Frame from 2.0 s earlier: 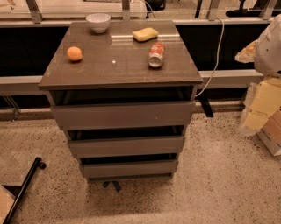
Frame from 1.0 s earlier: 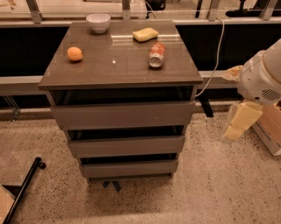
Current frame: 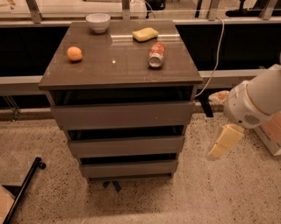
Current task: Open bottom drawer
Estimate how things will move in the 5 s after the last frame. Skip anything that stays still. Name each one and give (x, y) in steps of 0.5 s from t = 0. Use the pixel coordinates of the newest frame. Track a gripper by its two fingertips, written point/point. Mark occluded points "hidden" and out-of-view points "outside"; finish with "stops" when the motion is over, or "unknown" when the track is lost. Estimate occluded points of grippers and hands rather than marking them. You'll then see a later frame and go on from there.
robot gripper with yellow fingers: (210, 158)/(209, 98) (196, 167)/(198, 112) (189, 172)/(194, 121) (186, 178)/(193, 129) (184, 189)/(193, 144) (181, 190)/(190, 146) (176, 189)/(187, 148) (172, 187)/(183, 150) (166, 186)/(177, 153) (165, 187)/(177, 155) (162, 187)/(175, 157)

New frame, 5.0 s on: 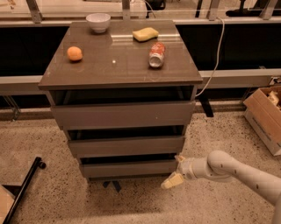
robot gripper with yellow fingers: (162, 187)/(175, 157) (158, 186)/(171, 159) (155, 185)/(168, 159) (152, 182)/(164, 158) (149, 179)/(160, 157) (150, 173)/(157, 159) (151, 168)/(155, 161) (149, 171)/(151, 169) (149, 178)/(150, 175) (147, 176)/(150, 171) (146, 181)/(154, 165)

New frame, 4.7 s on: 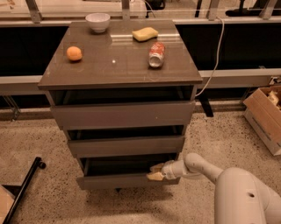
grey bottom drawer: (129, 172) (129, 172) (129, 172) (129, 173) (128, 174) (128, 177) (129, 179) (129, 180) (129, 181) (129, 183) (129, 185)
robot gripper with yellow fingers: (147, 176)/(150, 169) (145, 183)/(156, 163) (145, 187)/(159, 164) (146, 188)/(159, 168) (148, 185)/(158, 171) (150, 186)/(156, 176) (151, 191)/(156, 180) (151, 193)/(156, 182) (149, 197)/(157, 183) (148, 204)/(161, 185) (147, 209)/(162, 188)

